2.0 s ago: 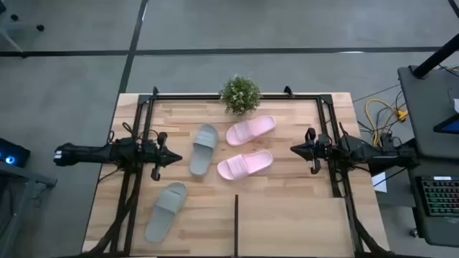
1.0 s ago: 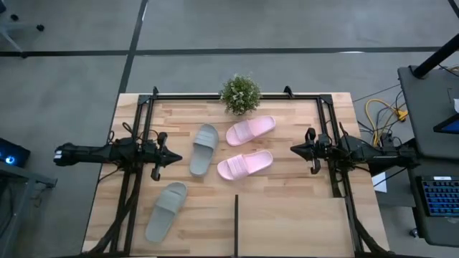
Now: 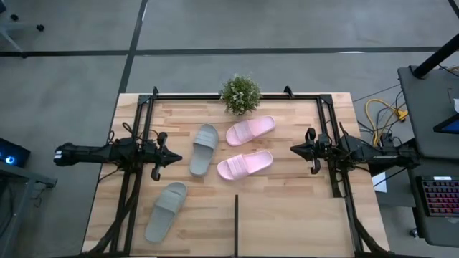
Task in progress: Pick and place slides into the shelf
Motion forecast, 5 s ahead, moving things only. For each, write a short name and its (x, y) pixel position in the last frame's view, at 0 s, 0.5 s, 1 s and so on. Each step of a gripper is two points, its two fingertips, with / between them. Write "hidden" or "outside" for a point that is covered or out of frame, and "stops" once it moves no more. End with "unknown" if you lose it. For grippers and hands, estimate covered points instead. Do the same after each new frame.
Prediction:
robot's left gripper: (182, 160)/(182, 160) (182, 160)/(182, 160) (182, 160)/(182, 160) (182, 159)/(182, 159) (182, 158)/(182, 158) (180, 152)/(180, 152) (178, 144)/(178, 144) (183, 145)/(183, 145) (188, 149)/(188, 149) (194, 151)/(194, 151) (197, 154)/(197, 154)
robot's right gripper: (290, 149)/(290, 149) (290, 149)/(290, 149) (290, 149)/(290, 149) (290, 149)/(290, 149) (290, 149)/(290, 148) (290, 148)/(290, 148) (290, 148)/(290, 148) (291, 147)/(291, 147) (286, 151)/(286, 151) (270, 160)/(270, 160) (258, 167)/(261, 165)

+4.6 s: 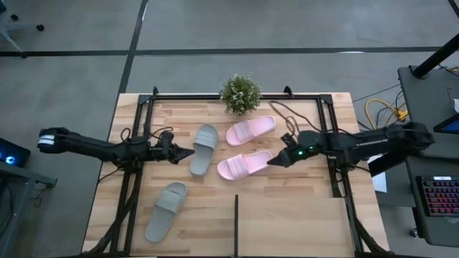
pink slide sandal: (245, 165) (245, 165) (245, 165) (245, 165) (245, 165) (245, 165) (245, 165) (245, 166) (245, 168) (249, 166) (255, 163)
robot's left gripper: (195, 152)/(195, 152) (197, 154)/(197, 154) (198, 155)/(198, 155) (197, 154)/(197, 154) (197, 154)/(197, 154) (197, 154)/(197, 154) (198, 153)/(198, 153) (198, 153)/(198, 153) (198, 153)/(198, 153) (201, 155)/(201, 155) (203, 157)/(203, 157)
robot's right gripper: (267, 163)/(267, 163) (256, 167)/(260, 165) (247, 168)/(251, 167) (244, 168)/(248, 167) (244, 166)/(248, 165) (244, 166)/(248, 166) (242, 166)/(247, 165) (232, 170)/(237, 169) (235, 170)/(235, 170) (237, 172)/(237, 172) (247, 167)/(247, 167)

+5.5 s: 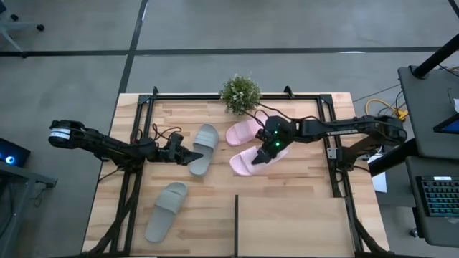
pink slide sandal: (259, 158) (262, 159) (267, 166) (279, 181) (293, 193) (303, 200) (313, 202) (322, 208) (330, 217) (335, 223) (337, 226)
robot's left gripper: (203, 156)/(203, 156) (203, 155)/(203, 155) (203, 155)/(203, 155) (203, 155)/(203, 155) (203, 153)/(203, 153) (203, 153)/(203, 153) (203, 152)/(203, 152) (203, 150)/(203, 150) (204, 149)/(204, 149) stops
robot's right gripper: (253, 163)/(253, 163) (258, 165)/(258, 165) (269, 171)/(269, 171) (282, 188)/(282, 188) (298, 198)/(298, 198) (311, 208)/(311, 208) (319, 212)/(319, 212) (329, 217)/(329, 217) (337, 228)/(337, 228) (343, 233)/(343, 233) (346, 239)/(346, 239)

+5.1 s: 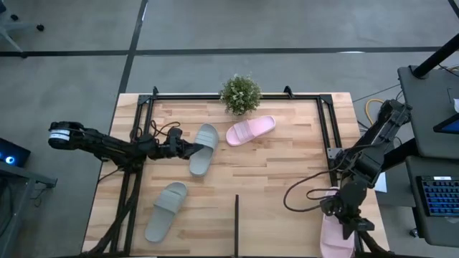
pink slide sandal: (338, 227) (338, 227) (338, 226) (338, 225) (338, 224) (338, 221) (337, 217) (336, 214) stops
robot's right gripper: (346, 239)/(346, 239) (347, 240)/(347, 240) (346, 238)/(346, 238) (346, 238)/(346, 237) (345, 236)/(344, 235) (344, 234)/(342, 230) (342, 230)/(340, 226) (342, 224)/(340, 220) (341, 224)/(340, 220) (344, 225)/(340, 215) (346, 214)/(343, 205)

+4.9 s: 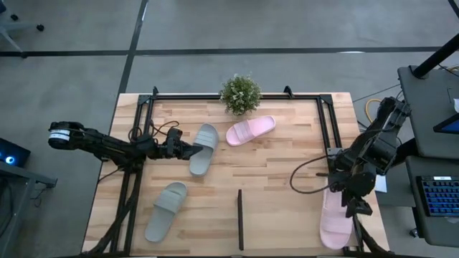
robot's right gripper: (347, 216)/(344, 206) (335, 206)/(332, 197) (327, 219)/(323, 210) (322, 217)/(322, 216) (322, 217)/(322, 217) (324, 222)/(324, 222) (329, 224)/(329, 224) (320, 226)/(320, 226) (322, 224)/(322, 224) (325, 225)/(325, 225) (303, 217)/(303, 217)

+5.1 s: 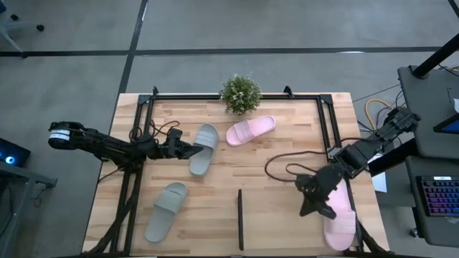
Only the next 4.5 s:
robot's right gripper: (301, 215)/(301, 214) (277, 188)/(277, 188) (266, 160)/(267, 159) (265, 139)/(266, 138) (265, 134)/(268, 134) (260, 131)/(264, 131) (251, 126)/(255, 127) (251, 128)/(255, 129) (251, 130)/(255, 131) (250, 132)/(254, 133)

